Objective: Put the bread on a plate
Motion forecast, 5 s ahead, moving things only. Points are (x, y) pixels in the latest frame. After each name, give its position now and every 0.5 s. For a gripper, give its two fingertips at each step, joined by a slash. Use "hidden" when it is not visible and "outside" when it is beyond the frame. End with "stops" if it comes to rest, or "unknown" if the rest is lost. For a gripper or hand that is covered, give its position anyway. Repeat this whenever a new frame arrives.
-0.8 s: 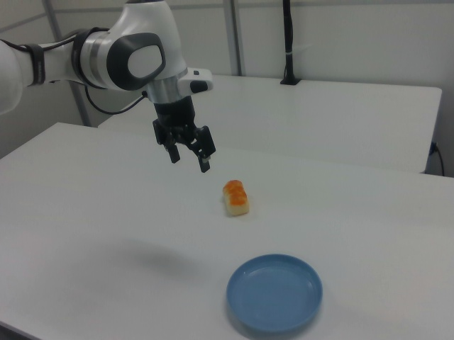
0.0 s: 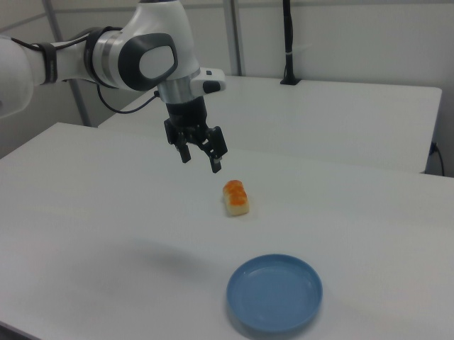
orange-topped bread loaf: (236, 198) (236, 198) (236, 198) (236, 198) (236, 198) (236, 196) (238, 192) (245, 178) (251, 182) (256, 224) (263, 259)
gripper: (215, 169)/(188, 161) (223, 166)/(193, 159) (238, 170)/(205, 169) (247, 179)/(216, 181) (249, 192)/(220, 196) (244, 197)/(221, 201) (242, 193)/(230, 195) (243, 176)/(233, 178) (259, 175)/(247, 177) (262, 213)/(249, 215) (273, 261)/(259, 263)

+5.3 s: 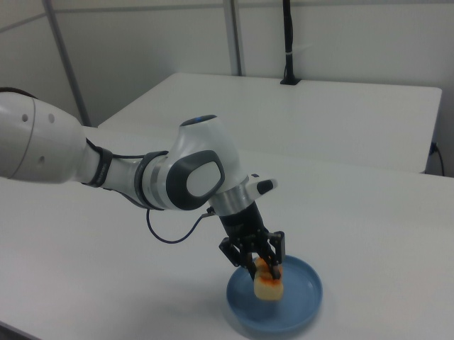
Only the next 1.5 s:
orange-topped bread loaf: (268, 278) (267, 282) (266, 287) (265, 291)
gripper: (278, 276)/(259, 278) (289, 262)/(253, 263) (259, 209)/(228, 204) (211, 169)/(184, 159)

